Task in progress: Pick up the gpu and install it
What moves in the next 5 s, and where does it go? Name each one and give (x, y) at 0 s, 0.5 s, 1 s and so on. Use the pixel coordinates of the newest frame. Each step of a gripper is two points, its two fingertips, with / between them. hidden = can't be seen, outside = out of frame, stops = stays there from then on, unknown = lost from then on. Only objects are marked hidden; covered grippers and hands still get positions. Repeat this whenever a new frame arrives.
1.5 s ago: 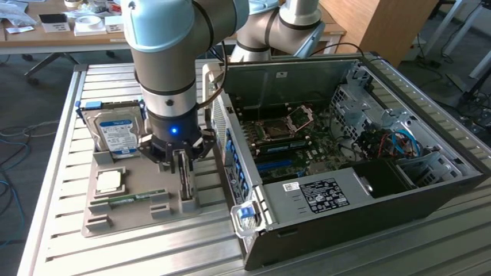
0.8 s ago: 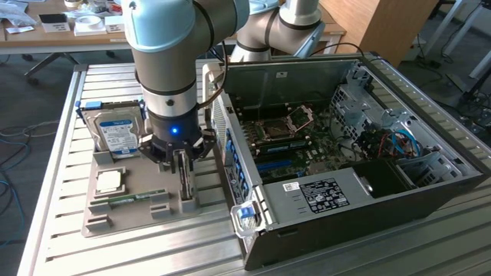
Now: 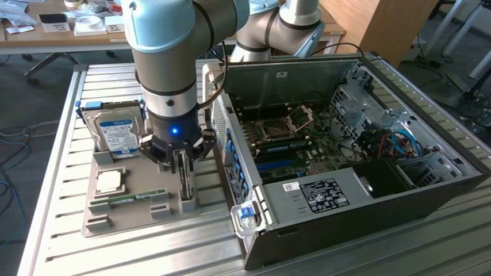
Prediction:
graphics card: (183, 173) (183, 173) (183, 173) (183, 173) (183, 173) (183, 173) (183, 173) (183, 171) (183, 169) (183, 166) (182, 161)
gripper: (191, 168)/(175, 170) (191, 168)/(175, 170) (191, 168)/(176, 170) (189, 168)/(177, 170) (188, 168)/(179, 170) (188, 168)/(179, 170) (188, 168)/(179, 170) (188, 167)/(179, 168) (187, 163)/(178, 165) (187, 161)/(178, 162) (186, 156)/(177, 157)

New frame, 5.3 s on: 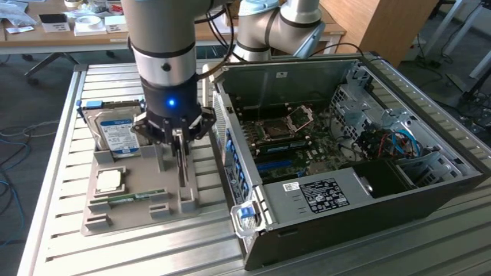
graphics card: (181, 158) (181, 151) (180, 144) (178, 135) (178, 128) (177, 121) (176, 114) (176, 108) (175, 101) (174, 96) (174, 96)
gripper: (186, 153)/(177, 154) (185, 147)/(176, 148) (185, 140)/(175, 141) (184, 133)/(174, 134) (183, 125)/(173, 126) (182, 118)/(172, 119) (182, 112)/(171, 113) (181, 107)/(170, 107) (181, 101)/(169, 102) (180, 95)/(168, 96) (180, 95)/(168, 96)

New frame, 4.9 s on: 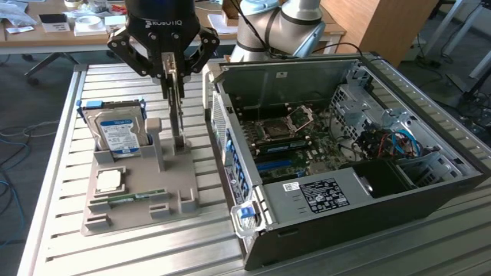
graphics card: (174, 96) (174, 96) (174, 94) (173, 91) (173, 86) (173, 82) (175, 81) (183, 81) (197, 79) (212, 79) (227, 77)
gripper: (180, 95)/(168, 96) (180, 95)/(168, 96) (180, 95)/(168, 96) (180, 93)/(168, 93) (179, 88)/(167, 88) (179, 83)/(167, 84) (180, 83)/(168, 84) (187, 83)/(175, 83) (198, 82)/(186, 82) (212, 80)/(200, 81) (226, 79)/(215, 80)

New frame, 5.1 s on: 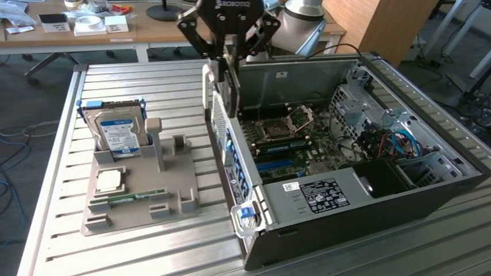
graphics card: (230, 77) (244, 77) (258, 76) (271, 75) (284, 75) (296, 74) (307, 73) (319, 72) (330, 71) (339, 70) (349, 70)
gripper: (229, 79)/(218, 79) (243, 77)/(232, 78) (257, 76)/(246, 77) (270, 75)/(260, 76) (283, 74)/(273, 74) (295, 73)/(286, 73) (307, 72)/(298, 72) (319, 71)/(310, 71) (330, 70)/(321, 70) (340, 69)/(332, 69) (350, 68)/(342, 69)

